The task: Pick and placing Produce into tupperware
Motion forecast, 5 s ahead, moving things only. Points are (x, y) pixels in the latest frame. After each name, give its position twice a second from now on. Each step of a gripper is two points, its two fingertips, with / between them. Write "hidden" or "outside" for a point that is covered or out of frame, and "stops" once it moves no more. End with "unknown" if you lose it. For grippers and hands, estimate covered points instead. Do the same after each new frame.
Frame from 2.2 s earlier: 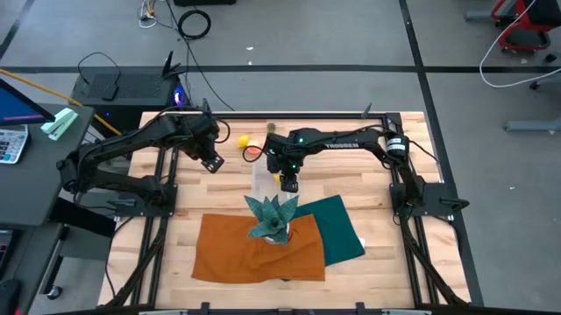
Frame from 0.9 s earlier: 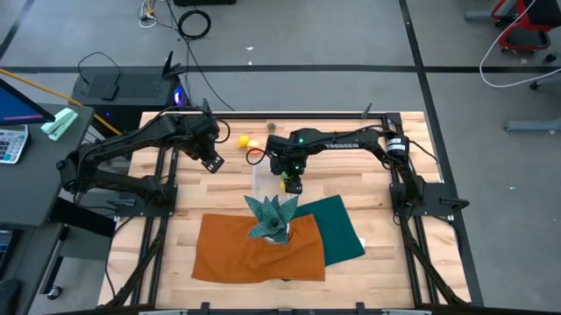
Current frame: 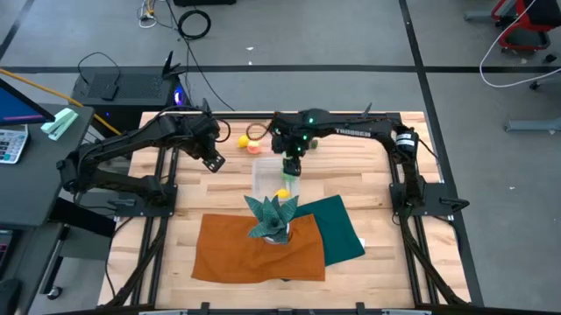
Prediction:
robot's left gripper: (212, 153)/(218, 159) (224, 145)/(230, 150) (242, 129)/(247, 131) (245, 95)/(250, 97) (232, 116)/(239, 123) (239, 125)/(248, 133) (239, 133)/(246, 141) (241, 134)/(247, 144) (242, 132)/(248, 145) (242, 134)/(247, 146) (243, 139)/(249, 151)
robot's right gripper: (285, 168)/(287, 158) (298, 136)/(303, 127) (309, 136)/(314, 128) (307, 139)/(312, 131) (305, 145)/(310, 135) (304, 145)/(309, 136) (303, 150)/(308, 141) stops

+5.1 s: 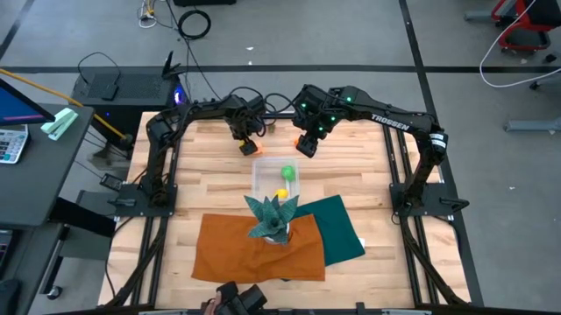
yellow toy lemon: (243, 142) hidden hidden hidden hidden hidden hidden hidden hidden (272, 169) (268, 171)
robot's left gripper: (243, 139)/(249, 151) (244, 140)/(248, 148) (238, 140)/(242, 148) (239, 131)/(243, 139) (255, 141)/(258, 150) (272, 161)/(274, 171) (274, 164)/(277, 174) (272, 166)/(273, 176) (274, 165)/(276, 175) (271, 160)/(276, 169) (274, 164)/(279, 174)
robot's right gripper: (299, 148)/(304, 139) (299, 148)/(304, 139) (300, 147)/(304, 138) (314, 146)/(319, 137) (343, 112)/(351, 104) (365, 100)/(374, 93) (361, 113)/(370, 105) (357, 125)/(365, 117) (361, 120)/(370, 113) stops

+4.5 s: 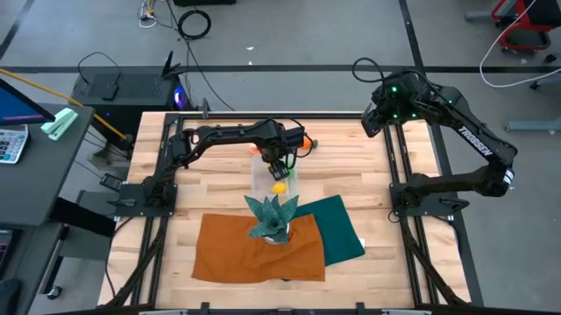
yellow toy lemon: (272, 169) (268, 171) (265, 172) (261, 174) stops
robot's left gripper: (271, 160)/(276, 169) (274, 164)/(279, 174) (274, 162)/(281, 174) (269, 147)/(277, 157) (250, 142)/(261, 149) (249, 136)/(260, 143) (249, 128)/(260, 131) (249, 132)/(264, 137) (249, 138)/(266, 146) stops

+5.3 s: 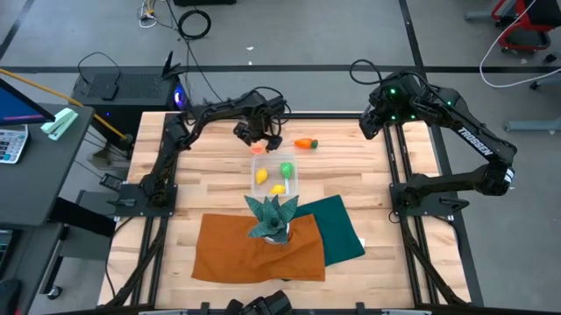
pink toy peach: (259, 148) (259, 148) (259, 148) (259, 148) (259, 148) (261, 139) (266, 142) (274, 165) (275, 167) (276, 169) (276, 172)
robot's left gripper: (251, 145)/(268, 152) (250, 147)/(267, 155) (253, 146)/(268, 154) (255, 147)/(266, 153) (256, 147)/(266, 153) (257, 139)/(267, 145) (263, 141)/(271, 148) (275, 162)/(279, 173) (281, 161)/(286, 170) (279, 161)/(284, 170) (277, 167)/(282, 177)

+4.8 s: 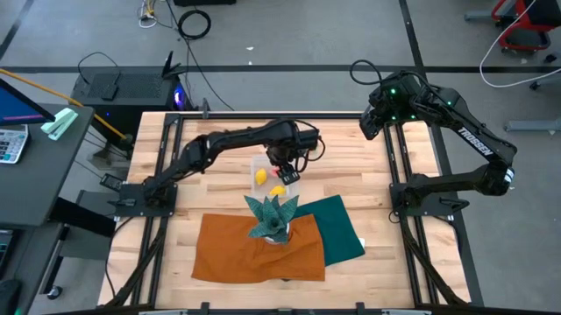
robot's left gripper: (277, 165)/(281, 175) (277, 168)/(281, 177) (276, 169)/(281, 178) (276, 168)/(282, 179) (273, 156)/(278, 164) (269, 140)/(276, 147) (275, 125)/(283, 130) (271, 114)/(278, 117) (263, 112)/(269, 113) (272, 121)/(279, 123) (270, 121)/(276, 123)

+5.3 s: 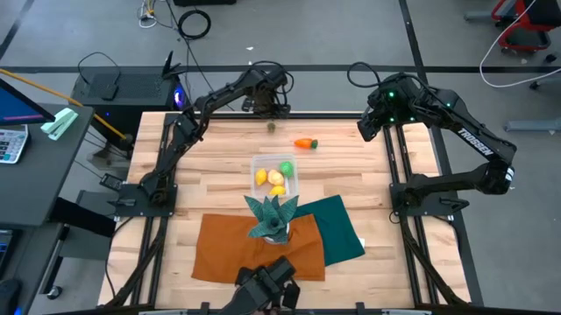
robot's left gripper: (268, 119)/(274, 120) (268, 115)/(280, 117) (267, 120)/(282, 122) (267, 120)/(282, 124) (263, 125)/(277, 128) stops

